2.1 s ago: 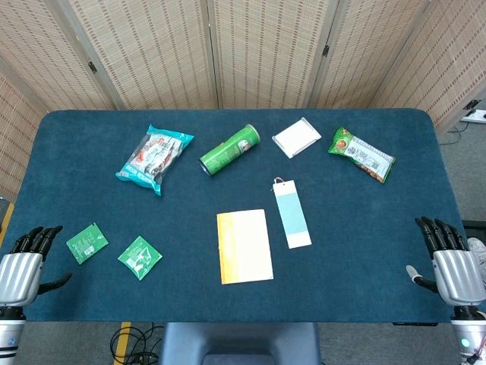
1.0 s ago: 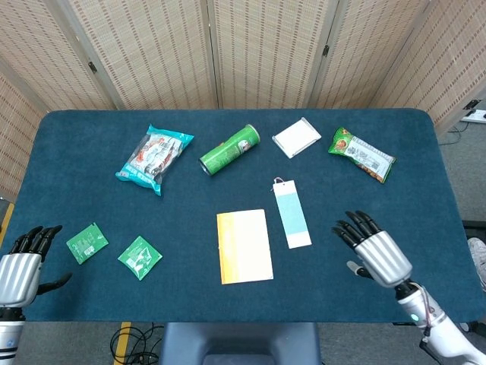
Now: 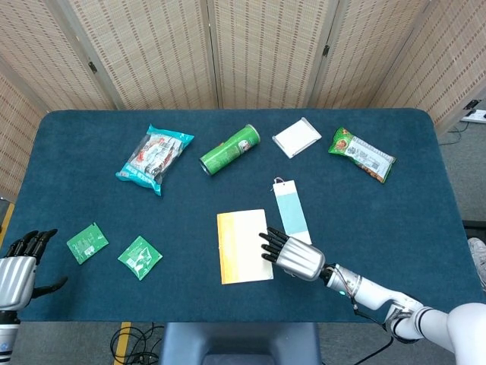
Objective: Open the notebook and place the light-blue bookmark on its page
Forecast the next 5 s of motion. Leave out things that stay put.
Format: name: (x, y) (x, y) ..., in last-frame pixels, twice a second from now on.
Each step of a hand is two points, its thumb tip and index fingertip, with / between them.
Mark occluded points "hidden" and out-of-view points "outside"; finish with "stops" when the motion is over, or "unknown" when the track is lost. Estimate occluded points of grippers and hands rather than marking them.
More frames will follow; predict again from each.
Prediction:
white and yellow notebook: (245, 246) (245, 246) (245, 246) (241, 244) (236, 241) (233, 239) (231, 238) (237, 237) (250, 245) (251, 248) (247, 248)
left robot hand: (67, 278)/(57, 230) (65, 279)/(54, 231) (65, 279)/(53, 231) (64, 279)/(53, 231) (64, 279)/(53, 231) (64, 278)/(52, 231) (63, 278)/(50, 230) (63, 278)/(51, 230) (65, 277)/(52, 229) (61, 283)/(48, 235) (58, 286)/(45, 238)
right robot hand: (281, 265)/(262, 255) (275, 265)/(254, 259) (271, 265)/(250, 260) (265, 264)/(247, 261) (260, 263)/(245, 261) (255, 261)/(240, 259) (251, 259)/(235, 256) (259, 257)/(245, 254) (272, 265)/(258, 263) (247, 272)/(232, 274) (219, 274)/(202, 278)

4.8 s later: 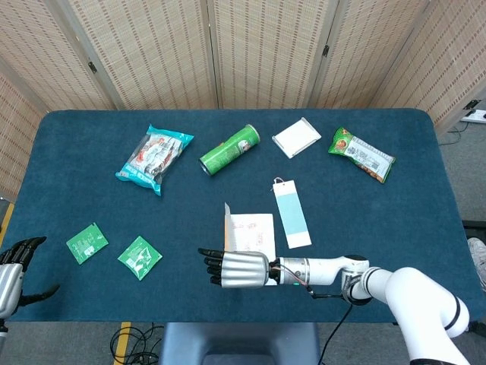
white and yellow notebook: (250, 248) (242, 248) (235, 248) (226, 249) stops
left robot hand: (59, 285)/(46, 237) (57, 288)/(44, 240) (54, 289)/(42, 242) (53, 289)/(40, 242) (51, 289)/(36, 241) (53, 288)/(39, 240) (54, 290)/(40, 242) (53, 292)/(40, 244) (54, 292)/(41, 244) (52, 293)/(39, 245) (50, 293)/(37, 247)
right robot hand: (226, 274)/(210, 279) (208, 274)/(190, 278) (190, 276)/(159, 276) (177, 278)/(148, 276) (192, 261)/(165, 251) (244, 236)/(222, 225) (279, 223)/(265, 211) (282, 219)/(272, 209) (281, 215)/(273, 207) (279, 211)/(271, 204) (279, 211)/(271, 204)

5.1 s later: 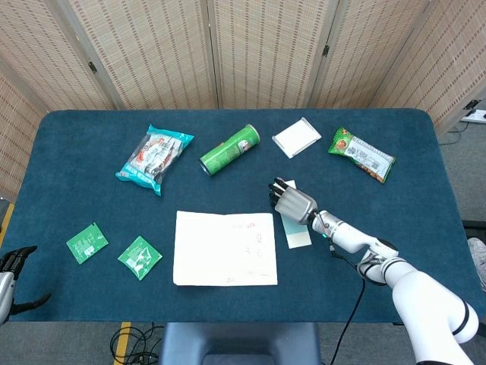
light-blue bookmark with tassel: (292, 214) (303, 214) (308, 217) (308, 217) (308, 217) (308, 217) (308, 217) (308, 217) (305, 215) (282, 215) (250, 238)
right robot hand: (279, 211)/(271, 204) (293, 208)/(286, 201) (310, 214)/(300, 205) (313, 228)/(296, 221) (309, 230)/(290, 224) (308, 229)/(289, 224) (306, 228)/(290, 224) (305, 228)/(290, 224) (301, 227)/(288, 224) (282, 229)/(268, 225) (251, 253)/(237, 251)

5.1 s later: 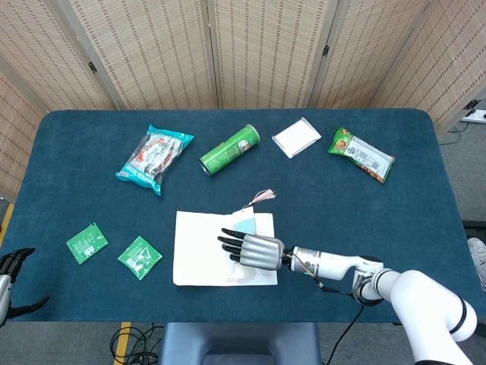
light-blue bookmark with tassel: (243, 243) (239, 249) (238, 250) (236, 250) stops
right robot hand: (245, 259)/(230, 257) (241, 264)/(226, 261) (241, 266)/(222, 264) (240, 267)/(214, 263) (237, 266)/(209, 261) (236, 265)/(208, 258) (241, 257)/(214, 245) (255, 249)/(231, 235) (259, 259)/(237, 248) (251, 273)/(229, 267) (242, 280)/(223, 278)

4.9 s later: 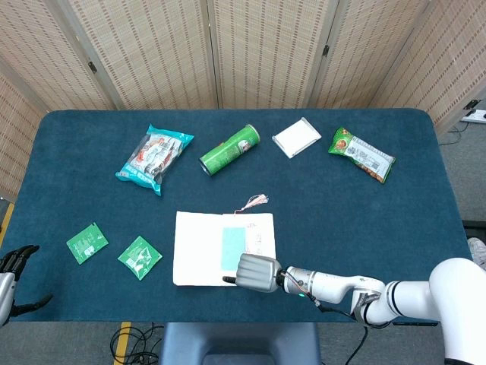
left robot hand: (52, 296)/(39, 246) (51, 296)/(37, 247) (51, 297)/(37, 248) (51, 297)/(36, 249) (51, 298)/(36, 249) (51, 297)/(36, 249) (51, 295)/(36, 247) (61, 284)/(49, 236) (77, 275)/(69, 227) (83, 274)/(76, 226) (83, 275)/(75, 226)
right robot hand: (243, 281)/(223, 278) (240, 279)/(220, 276) (241, 279)/(222, 275) (244, 279)/(225, 275) (245, 280)/(226, 276) (244, 279)/(225, 274) (243, 275)/(223, 269) (278, 243)/(254, 224) (358, 233)/(339, 194) (396, 241)/(387, 197) (387, 254)/(402, 205)

